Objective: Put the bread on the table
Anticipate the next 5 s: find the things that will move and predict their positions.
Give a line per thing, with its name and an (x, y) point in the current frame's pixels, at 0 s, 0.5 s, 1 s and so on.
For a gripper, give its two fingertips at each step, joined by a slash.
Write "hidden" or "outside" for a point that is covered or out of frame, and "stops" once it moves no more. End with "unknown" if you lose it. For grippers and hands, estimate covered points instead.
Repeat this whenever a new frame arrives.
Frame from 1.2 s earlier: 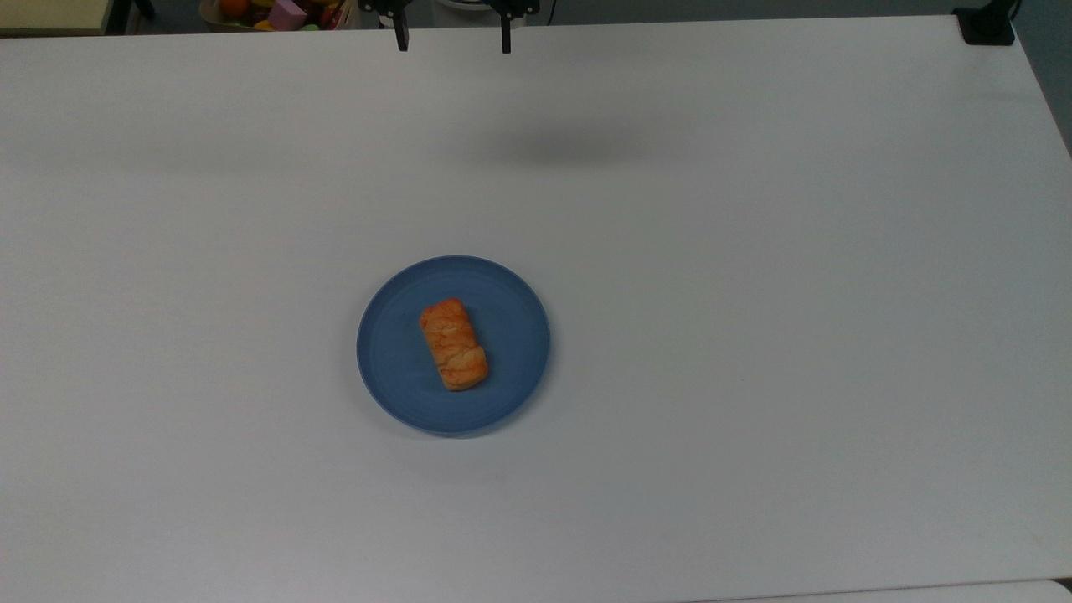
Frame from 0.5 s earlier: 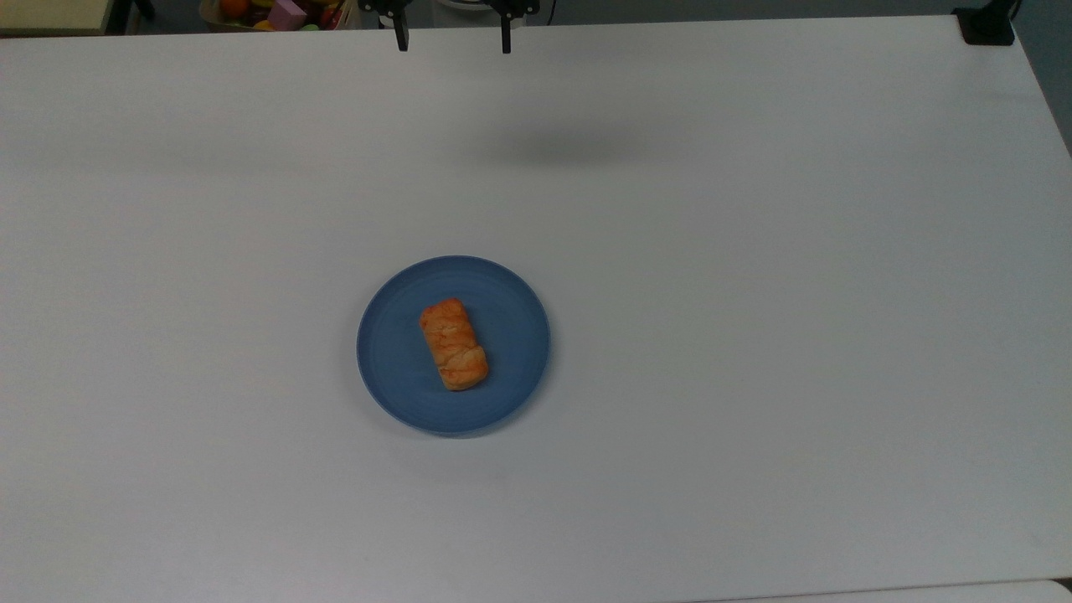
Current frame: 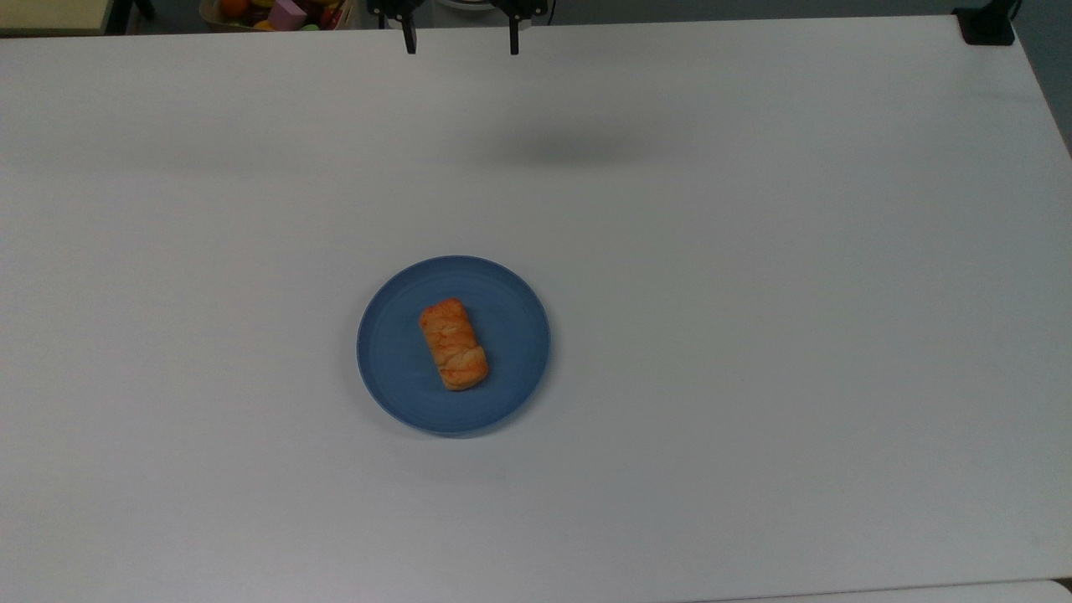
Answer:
golden-brown bread: (454, 345) (454, 345) (454, 345) (454, 345) (454, 345) (455, 345) (458, 345) (441, 339) (375, 310) (236, 296) (133, 302)
gripper: (417, 48)/(510, 48) (427, 109)/(517, 104) (417, 230)/(504, 217) (414, 303)/(493, 288) (421, 341)/(494, 327) (425, 348)/(494, 333) (442, 349)/(478, 341) (433, 341)/(471, 333) (365, 313)/(407, 308) (213, 288)/(259, 287) (116, 309)/(160, 309)

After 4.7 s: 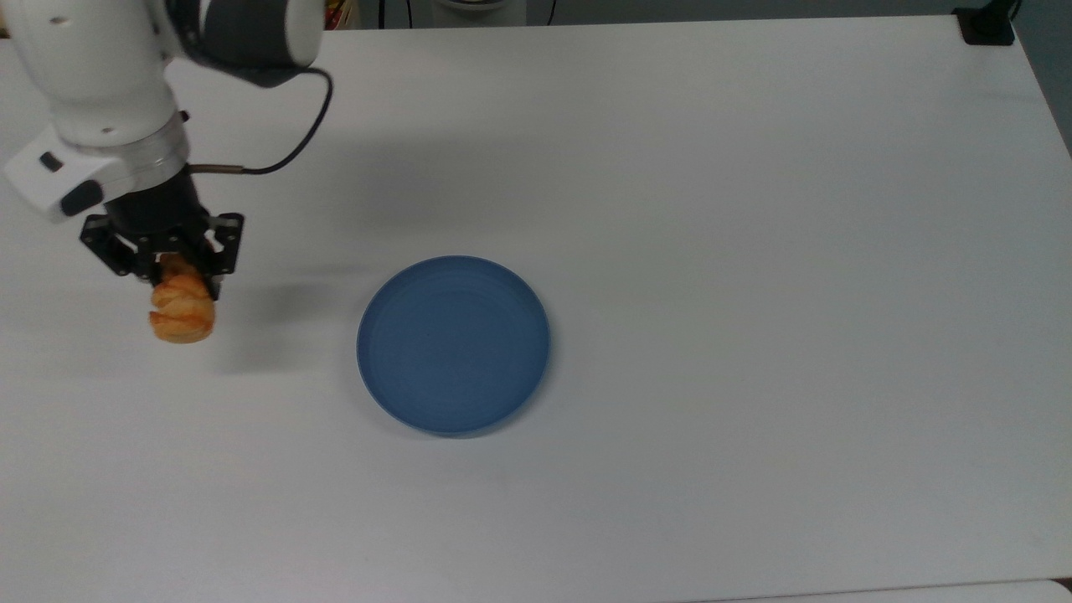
golden-brown bread: (183, 295) (102, 306) (104, 343) (96, 358) (80, 363) stops
gripper: (176, 293)/(221, 292) (90, 307)/(134, 306) (95, 343)/(139, 342) (87, 362)/(131, 361) (65, 364)/(113, 365) (49, 359)/(133, 361) outside/(84, 321) (96, 144)/(193, 158) outside outside (411, 12)/(507, 5)

